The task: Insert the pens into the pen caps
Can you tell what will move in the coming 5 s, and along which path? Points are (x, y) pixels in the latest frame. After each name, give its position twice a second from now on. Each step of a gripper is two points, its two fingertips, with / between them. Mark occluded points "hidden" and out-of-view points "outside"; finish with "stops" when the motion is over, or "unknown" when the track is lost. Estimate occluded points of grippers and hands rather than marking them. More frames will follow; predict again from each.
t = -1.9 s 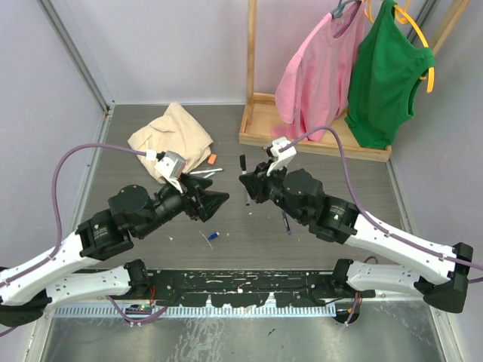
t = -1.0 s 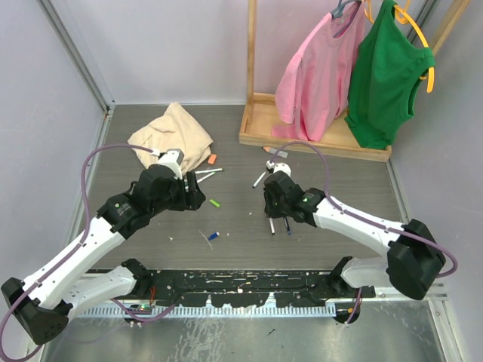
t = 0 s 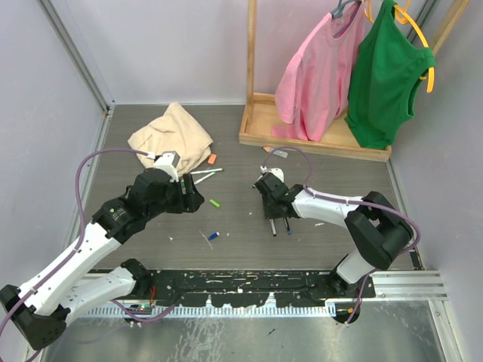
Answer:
white pen with lime green end: (200, 180) (200, 180) (200, 180) (200, 180) (200, 180) (200, 180) (200, 180) (200, 180) (200, 180) (201, 183) (207, 189)
robot's left gripper: (184, 198)/(202, 198) (183, 199)/(201, 199) (181, 200)/(199, 200) (167, 204)/(186, 206) (165, 205)/(184, 208) (152, 206)/(172, 208) stops
robot's right gripper: (269, 214)/(271, 214) (264, 212)/(272, 210) (261, 188)/(272, 187) (254, 177)/(265, 177) (235, 176)/(246, 175) (209, 183)/(217, 177) (203, 181)/(205, 171) (199, 182)/(200, 172) (197, 186)/(197, 177) (197, 188)/(197, 181) (206, 191)/(206, 188)

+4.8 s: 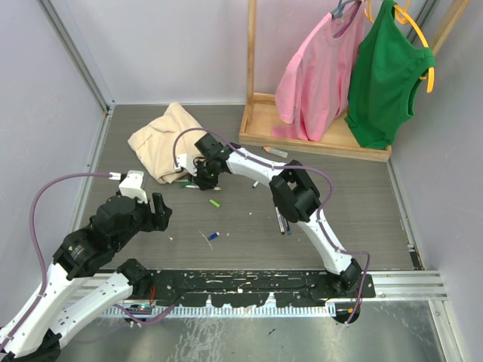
white pen with lime green end: (202, 188) (217, 190) (225, 191) (226, 190) (227, 185) (221, 179) (216, 179) (215, 181) (215, 184) (215, 186) (214, 188)
robot's left gripper: (150, 207)/(170, 209) (150, 207)/(171, 209) (150, 208)/(170, 210) (168, 198)/(186, 200) (198, 190)/(211, 195) (211, 188)/(220, 192) (218, 187)/(221, 189) (217, 191)/(218, 192) (215, 195)/(217, 196) stops
robot's right gripper: (202, 190)/(202, 186) (214, 192)/(215, 189) (227, 188)/(228, 186) (233, 191)/(235, 191) (227, 182)/(228, 182) (220, 177)/(220, 176) (216, 178)/(216, 177) (217, 176)/(220, 174) (214, 175)/(221, 173) (214, 175)/(217, 174) (214, 176)/(215, 176)

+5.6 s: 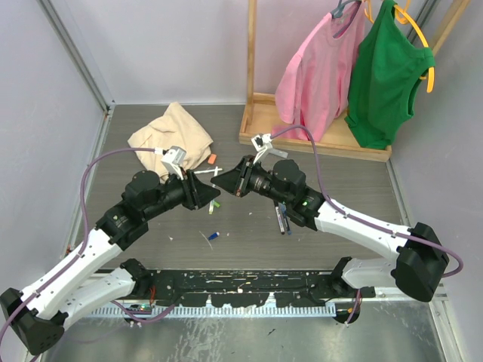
white pen with lime green end: (214, 190) (207, 197) (200, 203) (190, 208) (180, 212) (177, 213) (177, 213) (174, 213) (171, 213) stops
robot's left gripper: (214, 189)/(219, 190) (216, 188)/(217, 188) (203, 201)/(204, 201) (190, 212)/(191, 212) (179, 211)/(181, 211) (176, 210)/(178, 210) (177, 211)/(178, 211) (174, 210)/(175, 210) stops
robot's right gripper: (212, 179)/(214, 179) (212, 180)/(213, 180) (223, 179)/(230, 178) (223, 200)/(230, 197) (212, 202)/(219, 198) (211, 204)/(218, 199) (214, 205)/(216, 203) (234, 210)/(236, 208) (246, 236)/(245, 233) (246, 238)/(245, 236) (244, 238)/(239, 232)

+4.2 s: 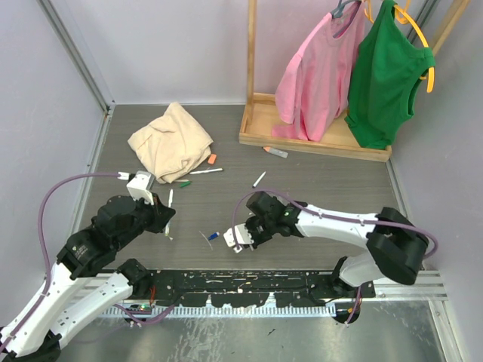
white pen with lime green end: (169, 213) (168, 212) (168, 212) (168, 212) (168, 212) (168, 212) (168, 212) (168, 211) (168, 211) (168, 211) (179, 207)
robot's right gripper: (248, 238)/(247, 235) (243, 236)/(241, 234) (244, 239)/(240, 233) (238, 242)/(237, 234) (233, 222)/(238, 218) (240, 221)/(248, 222) (241, 224)/(251, 228) (236, 230)/(246, 233) (237, 231)/(243, 233) (239, 230)/(242, 231) (238, 207)/(241, 207)

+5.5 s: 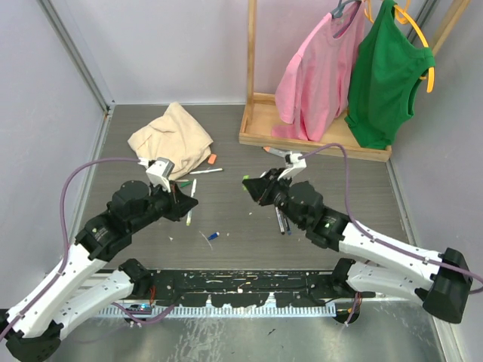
white pen with lime green end: (192, 202) (206, 202) (220, 203) (229, 203) (229, 203) (229, 203) (228, 204) (228, 204) (225, 208) (220, 203) (217, 198)
lime green pen cap: (245, 183) (245, 176) (241, 171) (238, 168) (236, 170) (235, 171) (234, 174) (232, 177) (229, 185) (222, 182) (217, 178)
robot's left gripper: (195, 200)/(196, 200) (226, 206)/(227, 206) (232, 200)/(233, 201) (233, 200)/(234, 201) (233, 201)/(234, 201) (232, 201)/(233, 202) (231, 201)/(232, 202) (231, 201)/(232, 201) (229, 203)/(230, 204) (225, 202)/(226, 202) (218, 195)/(219, 195)
robot's right gripper: (245, 180)/(248, 179) (253, 172)/(255, 172) (243, 166)/(244, 165) (239, 164)/(240, 163) (236, 167)/(236, 166) (236, 168)/(236, 167) (234, 170)/(234, 169) (231, 175)/(232, 174) (227, 184)/(228, 183) (226, 200)/(228, 197) (237, 193)/(245, 188)

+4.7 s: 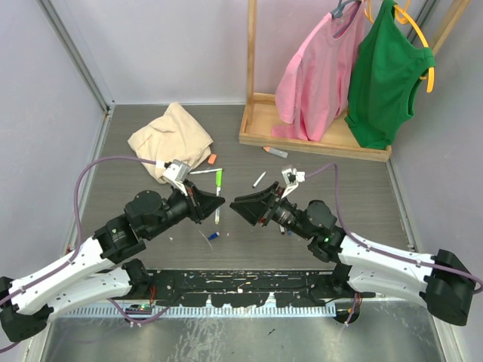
white pen with lime green end: (218, 199) (216, 198) (224, 205) (226, 205) (227, 204) (228, 204) (228, 216) (227, 226) (225, 220) (225, 204) (227, 198)
lime green pen cap: (219, 179) (217, 178) (227, 185) (230, 186) (230, 185) (230, 185) (229, 196) (231, 207) (228, 201) (225, 185) (226, 180)
robot's left gripper: (221, 197)/(222, 197) (218, 196)/(219, 196) (227, 204)/(228, 204) (230, 204)/(231, 204) (231, 203)/(231, 204) (231, 202)/(232, 203) (230, 213)/(231, 214) (229, 222)/(230, 223) (228, 220)/(229, 221) (228, 202)/(228, 203) (229, 193)/(230, 194)
robot's right gripper: (231, 203)/(235, 198) (238, 174)/(247, 169) (228, 169)/(234, 165) (224, 174)/(228, 171) (223, 184)/(225, 182) (221, 185)/(223, 184) (218, 199)/(221, 197) (220, 211)/(223, 209) (218, 211)/(221, 210) (216, 194)/(225, 188) (230, 189)/(243, 180)

